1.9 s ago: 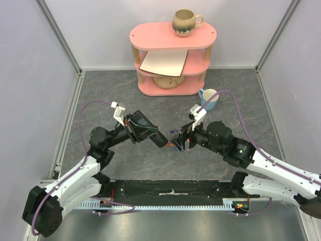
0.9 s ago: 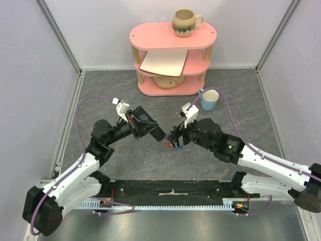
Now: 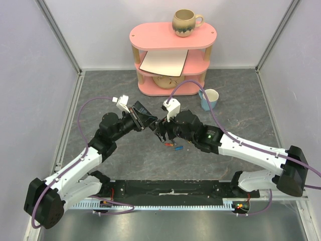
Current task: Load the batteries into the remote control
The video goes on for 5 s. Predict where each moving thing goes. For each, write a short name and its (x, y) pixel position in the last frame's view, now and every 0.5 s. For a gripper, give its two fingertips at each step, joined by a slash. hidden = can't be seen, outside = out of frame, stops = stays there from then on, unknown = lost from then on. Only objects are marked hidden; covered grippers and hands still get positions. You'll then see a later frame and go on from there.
robot's left gripper: (155, 117)/(157, 117) (155, 118)/(157, 117) (153, 115)/(158, 114) (154, 113)/(155, 112) (150, 112)/(151, 111) (153, 117)/(155, 117) (151, 115)/(154, 116) (151, 115)/(153, 116) stops
robot's right gripper: (155, 131)/(166, 122) (154, 131)/(161, 126) (156, 131)/(163, 126) (158, 132)/(164, 126) (158, 132)/(169, 124) (159, 125)/(170, 125) (158, 126)/(169, 127) (158, 126)/(168, 128) (155, 127)/(166, 129) stops

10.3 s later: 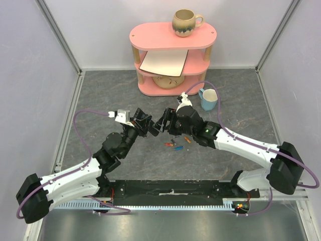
robot's right gripper: (155, 126)/(165, 127) (155, 125)/(166, 127) (156, 126)/(167, 128) (159, 125)/(170, 126) (159, 125)/(171, 124) (158, 124)/(168, 126) (157, 122)/(167, 125) (154, 122)/(162, 124) stops

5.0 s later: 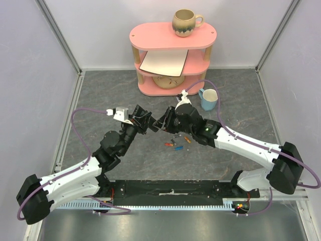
robot's right gripper: (155, 124)/(159, 125) (161, 128)/(167, 130) (161, 124)/(172, 126) (156, 125)/(167, 126) (156, 123)/(167, 126) stops

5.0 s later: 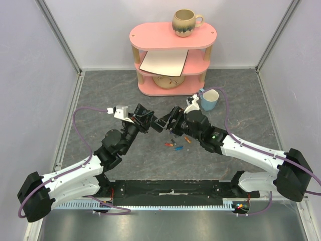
black remote control: (149, 118) (149, 118) (149, 117) (148, 117) (147, 117) (147, 117) (148, 117) (148, 117) (147, 114) (145, 109) (146, 109)
robot's left gripper: (151, 110)/(153, 111) (151, 110)/(153, 110) (151, 110)/(154, 111) (151, 110)/(153, 110) (150, 110)/(153, 110) (150, 110)/(153, 110) (150, 110)/(153, 111) (151, 109)/(154, 110) (151, 109)/(154, 110) (146, 98)/(149, 99) (147, 101)/(150, 101)
robot's right gripper: (156, 121)/(165, 125) (157, 121)/(167, 126) (158, 122)/(167, 126) (156, 121)/(167, 125) (155, 122)/(166, 125) (155, 122)/(166, 126) (156, 123)/(166, 126) (156, 123)/(167, 126) (157, 123)/(167, 126) (164, 135)/(175, 138) (171, 126)/(182, 127)

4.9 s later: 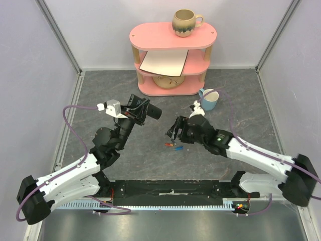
black remote control: (144, 107) (150, 115) (157, 123) (159, 126) (159, 126) (159, 125) (158, 123) (156, 121) stops
robot's left gripper: (145, 98)/(148, 99) (152, 107)/(154, 107) (162, 115)/(163, 116) (165, 118)/(165, 119) (165, 121)/(165, 122) (162, 126)/(162, 128) (163, 116)/(164, 117) (160, 115)/(162, 114) (159, 113)/(161, 112) (158, 114)/(161, 113) (161, 117)/(164, 116)
robot's right gripper: (167, 133)/(178, 135) (171, 127)/(183, 125) (171, 131)/(182, 125) (172, 133)/(183, 126) (168, 139)/(175, 130) (169, 140)/(176, 131) (170, 130)/(182, 122) (160, 134)/(173, 124) (159, 134)/(170, 127) (159, 136)/(166, 130) (161, 136)/(168, 131)

